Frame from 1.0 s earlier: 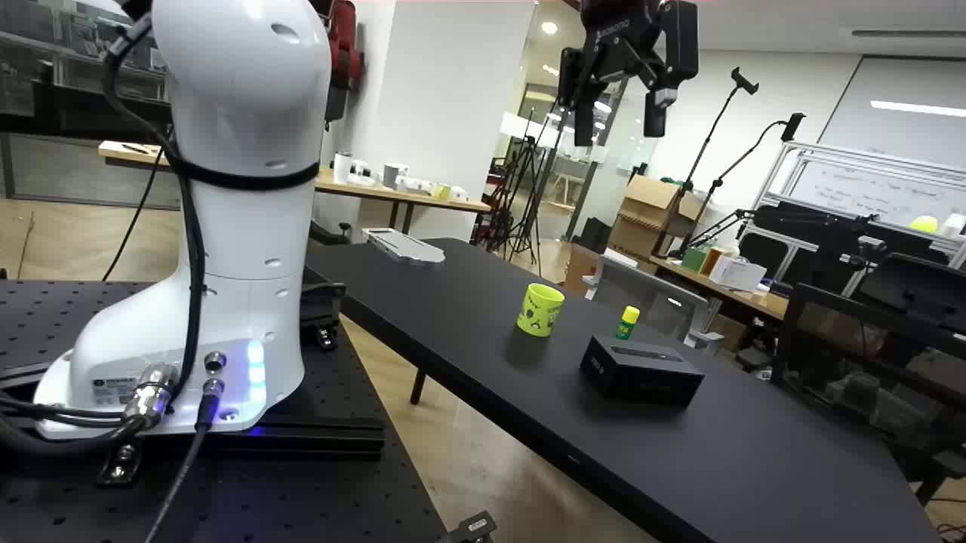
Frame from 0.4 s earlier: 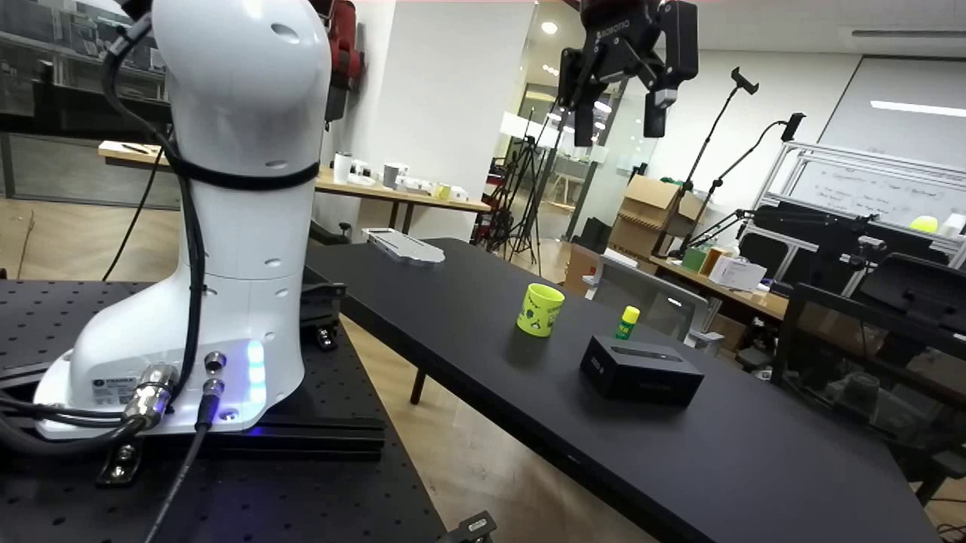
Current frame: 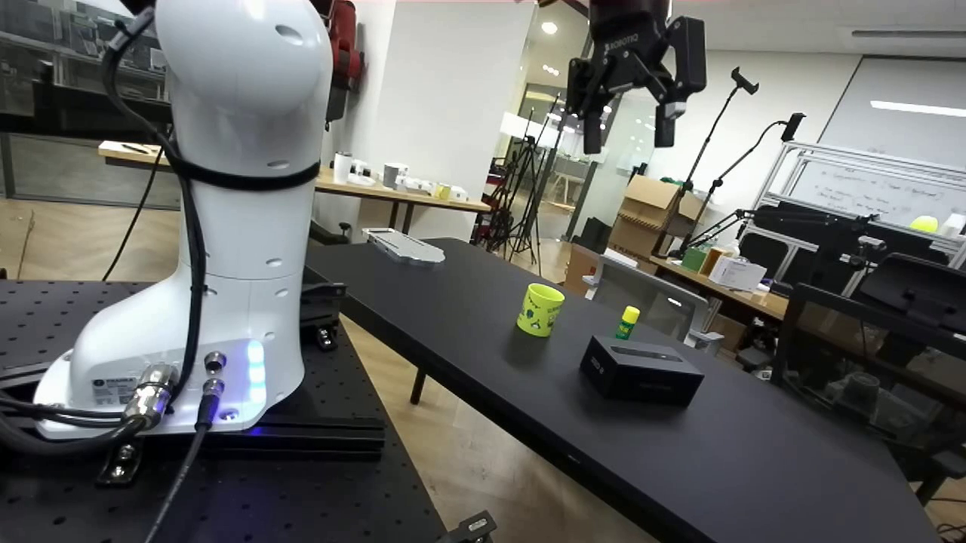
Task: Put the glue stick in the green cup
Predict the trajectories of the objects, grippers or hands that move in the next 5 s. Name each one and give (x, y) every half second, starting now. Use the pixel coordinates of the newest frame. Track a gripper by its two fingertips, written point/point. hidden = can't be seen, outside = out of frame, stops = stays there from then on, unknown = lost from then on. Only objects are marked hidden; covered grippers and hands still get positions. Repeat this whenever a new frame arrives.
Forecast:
green glue stick with yellow cap: (625, 329) (625, 329) (625, 329) (625, 329) (625, 329) (625, 329) (625, 329) (625, 329) (624, 325) (616, 293) (603, 270)
black two-finger gripper: (592, 152)/(664, 146) (617, 210)/(684, 215) (617, 252)/(670, 268) (611, 264)/(658, 285) (625, 265)/(675, 282) (628, 268)/(673, 283) (622, 293)/(663, 311) (617, 307)/(650, 323) (619, 311)/(636, 318) (613, 276)/(630, 282) (601, 250)/(617, 256)

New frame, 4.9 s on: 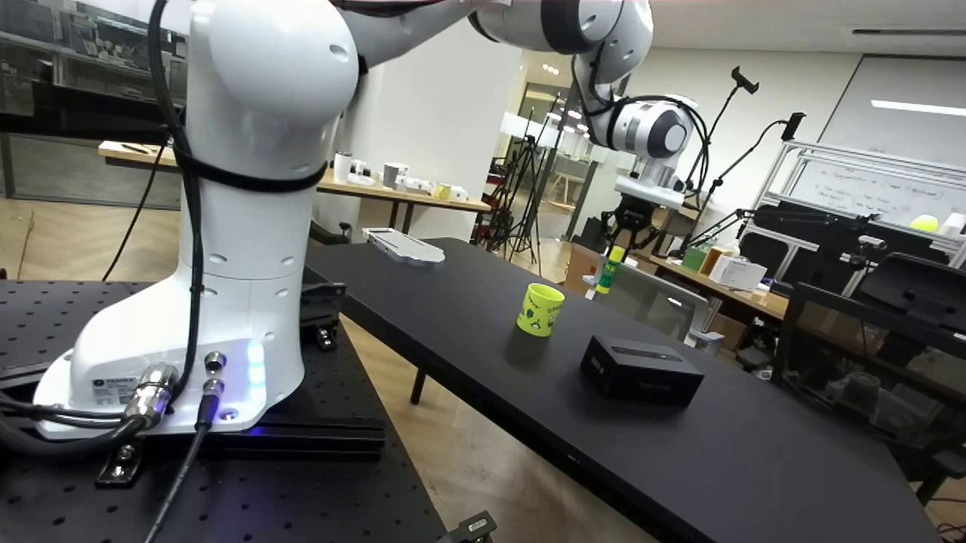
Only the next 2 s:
green glue stick with yellow cap: (610, 270) (583, 268) (560, 267) stops
black two-finger gripper: (608, 250)/(625, 256) (581, 250)/(597, 256) (557, 249)/(572, 255) stops

